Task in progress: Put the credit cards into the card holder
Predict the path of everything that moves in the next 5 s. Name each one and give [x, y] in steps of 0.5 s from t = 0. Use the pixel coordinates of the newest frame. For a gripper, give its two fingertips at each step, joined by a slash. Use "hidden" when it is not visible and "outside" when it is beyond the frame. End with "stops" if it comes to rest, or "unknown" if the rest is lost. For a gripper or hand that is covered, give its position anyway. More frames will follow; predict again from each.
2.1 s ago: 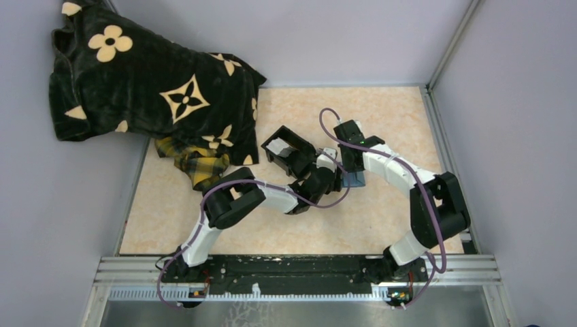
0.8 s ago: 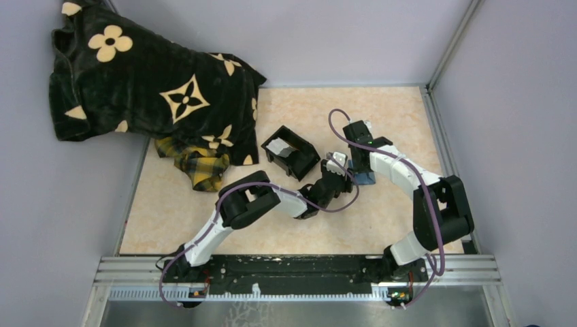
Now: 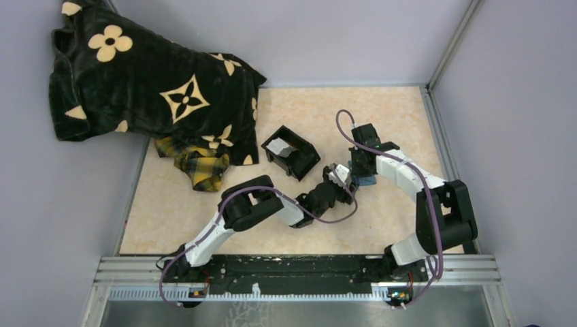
blue card holder: [363, 176] [363, 176] [363, 176] [345, 180] [324, 185] [310, 189] stops
black plastic bin: [290, 153] [290, 153] [290, 153] [288, 153] [286, 153] [282, 155] [282, 155] [282, 154] [284, 153] [291, 149] [307, 142]
white card stack: [279, 146] [279, 146] [279, 146] [277, 146] [276, 145] [273, 145] [272, 145] [272, 145] [273, 145] [279, 144] [296, 139]
robot's left gripper: [343, 175]/[359, 185] [345, 185]/[360, 196] [341, 181]/[357, 194] [328, 168]/[345, 180] [301, 173]/[320, 181] [281, 185]/[299, 189] [287, 189]/[302, 193] [294, 181]/[308, 184] [304, 175]/[317, 179] [308, 177]/[320, 180] [304, 181]/[316, 184]
robot's right gripper: [357, 175]/[357, 175] [346, 169]/[346, 169] [344, 172]/[344, 172] [330, 173]/[330, 173] [305, 186]/[305, 186] [289, 187]/[289, 187] [294, 167]/[294, 167] [310, 162]/[310, 162] [294, 150]/[294, 150] [304, 148]/[304, 148] [321, 142]/[321, 142]

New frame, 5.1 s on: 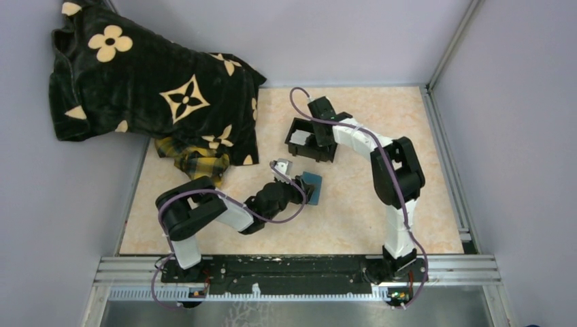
robot's left gripper: [304, 181]/[316, 184] [301, 181]/[313, 184] [296, 182]/[309, 184] [290, 186]/[303, 188] [286, 188]/[297, 188] [285, 188]/[295, 187] [289, 185]/[299, 184] [288, 183]/[294, 182] [292, 185]/[292, 185] stops
robot's right gripper: [327, 142]/[327, 142] [335, 132]/[335, 132] [325, 126]/[325, 126] [317, 141]/[317, 141] [298, 158]/[298, 158] [292, 172]/[292, 172] [296, 172]/[296, 172] [299, 179]/[299, 179] [303, 181]/[303, 181] [310, 183]/[310, 183] [319, 180]/[319, 180]

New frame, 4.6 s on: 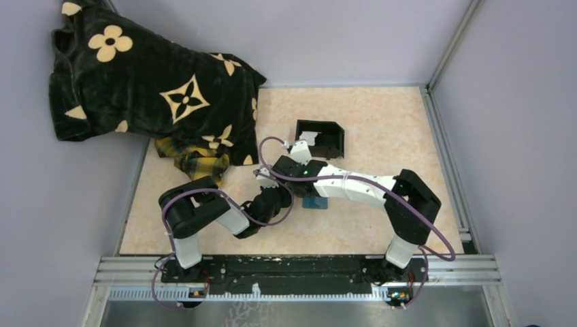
robot's right gripper: [311, 182]/[311, 182] [323, 182]/[323, 182] [327, 183]/[327, 183] [328, 184]/[328, 184] [329, 184]/[329, 184] [331, 189]/[331, 189] [329, 194]/[329, 194] [330, 192]/[330, 192] [330, 193]/[330, 193] [336, 191]/[336, 191] [343, 191]/[343, 191]

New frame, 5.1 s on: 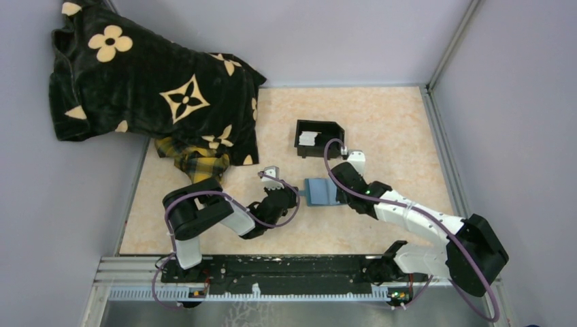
robot's left gripper: [297, 189]/[297, 189] [298, 190]/[298, 190] [298, 189]/[298, 189] [299, 189]/[299, 189] [300, 189]/[300, 189] [302, 191]/[302, 191] [302, 192]/[302, 192] [301, 192]/[301, 192] [295, 195]/[302, 193] [292, 202]/[301, 202] [303, 197]/[312, 197]
robot's right gripper: [343, 191]/[343, 191] [338, 184]/[338, 184] [338, 180]/[338, 180] [335, 187]/[335, 187] [336, 191]/[336, 191] [336, 190]/[336, 190] [340, 198]/[340, 198] [341, 198]/[341, 198] [338, 197]/[338, 197] stops

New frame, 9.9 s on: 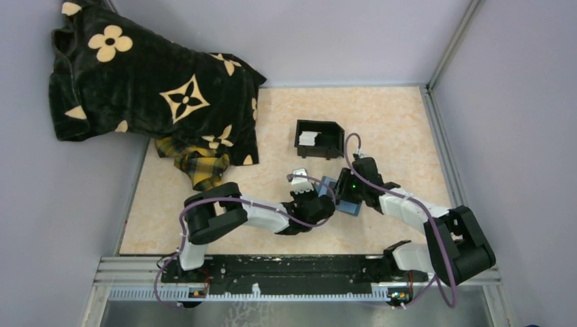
robot's left gripper: [313, 196]/[313, 196] [314, 196]/[314, 196] [321, 204]/[321, 204] [325, 206]/[325, 206] [325, 207]/[325, 207] [318, 211]/[322, 210] [295, 209]/[304, 208] [275, 192]/[284, 191] [276, 187]/[285, 186] [294, 157]/[299, 155] [296, 149]/[300, 148]
robot's right gripper: [331, 194]/[339, 196] [326, 192]/[334, 194] [328, 190]/[338, 192] [332, 196]/[344, 198] [330, 198]/[345, 198] [328, 187]/[344, 186] [315, 147]/[331, 147] [308, 133]/[322, 132] [308, 126]/[322, 125] [324, 129]/[331, 128] [327, 147]/[327, 147]

